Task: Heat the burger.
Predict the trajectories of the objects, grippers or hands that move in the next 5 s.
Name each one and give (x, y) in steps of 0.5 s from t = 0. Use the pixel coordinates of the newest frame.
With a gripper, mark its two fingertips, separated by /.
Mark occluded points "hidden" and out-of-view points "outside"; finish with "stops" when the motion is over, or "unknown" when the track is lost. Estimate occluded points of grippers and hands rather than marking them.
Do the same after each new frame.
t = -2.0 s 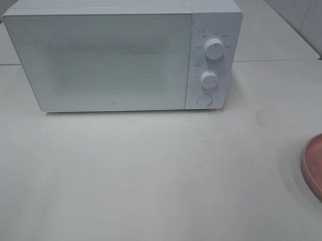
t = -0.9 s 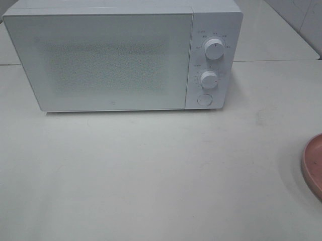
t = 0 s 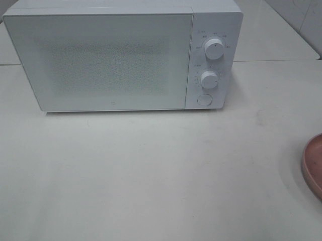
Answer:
black robot gripper: outside (282, 67)/(284, 59) (273, 70)/(276, 62) (251, 83)/(254, 77) (224, 104)/(227, 98) (206, 110)/(209, 105) (210, 100)/(215, 94) (227, 102)/(228, 98) (224, 104)/(225, 100) (220, 106)/(221, 102) (217, 108)/(217, 104)

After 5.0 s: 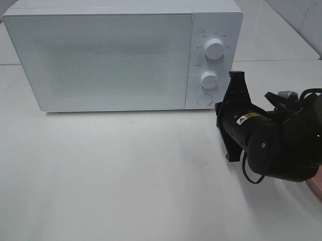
white microwave door: (105, 63) (105, 63) (105, 63) (105, 63) (105, 63) (105, 63) (103, 69) (85, 90) (70, 105) (68, 106) (67, 106)
black robot gripper: (217, 108)/(217, 104) (206, 105)/(206, 102) (203, 102)/(203, 99) (204, 100)/(204, 97) (203, 100)/(203, 96) (202, 100)/(202, 97) (203, 100)/(203, 96) (203, 99)/(203, 96) (202, 102)/(202, 98) (201, 108)/(200, 104) (204, 128)/(205, 125)

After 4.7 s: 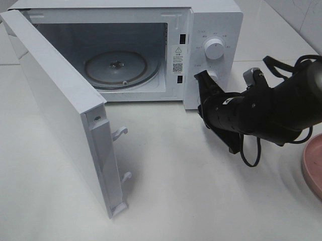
black robot gripper: (200, 110)/(199, 107) (207, 140)/(208, 136) (213, 170)/(217, 166) (239, 181)/(259, 177) (262, 177)/(282, 171) (285, 173)/(306, 164) (291, 176)/(316, 166) (284, 184)/(319, 174) (291, 186)/(318, 178) (301, 187)/(315, 181) (307, 188)/(315, 182)

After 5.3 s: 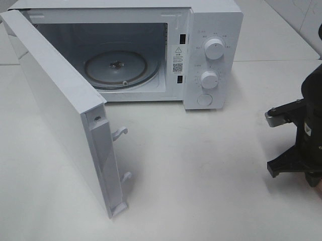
pink plate: (321, 166) hidden hidden (321, 157) (321, 150) (303, 141) (269, 137) (263, 132) (240, 128) (221, 118) (204, 116)
burger: hidden hidden hidden hidden (321, 131) (306, 121) (266, 115) (257, 109) (228, 105) (203, 97) (185, 96)
black robot gripper: (312, 186)/(317, 181) (317, 188)/(320, 183) (321, 190)/(321, 185) (321, 192)/(321, 186) (321, 190)/(321, 183) (308, 182)/(309, 175) (283, 175)/(283, 168) (281, 170)/(281, 163) (267, 162)/(266, 155) (254, 147)/(253, 140) (241, 140)/(239, 133)

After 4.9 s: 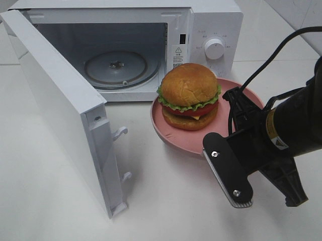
pink plate: (208, 116) (188, 116) (186, 116) (167, 106) (148, 96) (137, 89) (126, 82) (118, 74) (115, 64) (114, 60) (116, 63)
burger: (189, 96) (171, 96) (170, 96) (152, 87) (135, 77) (124, 70) (113, 63) (106, 56) (105, 47) (105, 42) (106, 46)
black robot gripper: (243, 141)/(242, 135) (229, 134)/(227, 128) (231, 133)/(229, 126) (210, 120)/(208, 114) (189, 107)/(187, 101) (173, 99)/(171, 93) (157, 91)/(155, 85) (145, 83)/(143, 77) (137, 75)/(135, 70) (130, 72)/(129, 67) (128, 78)/(127, 73)

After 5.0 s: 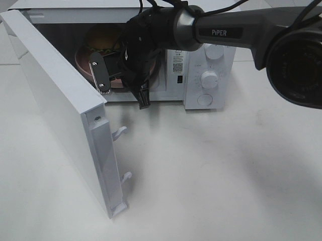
black robot gripper: (128, 78)/(127, 73) (127, 80)/(126, 72) (123, 88)/(121, 70) (133, 103)/(130, 75) (149, 119)/(144, 85) (163, 126)/(160, 91) (184, 134)/(186, 97) (217, 138)/(233, 101) (267, 156)/(297, 119) outside outside

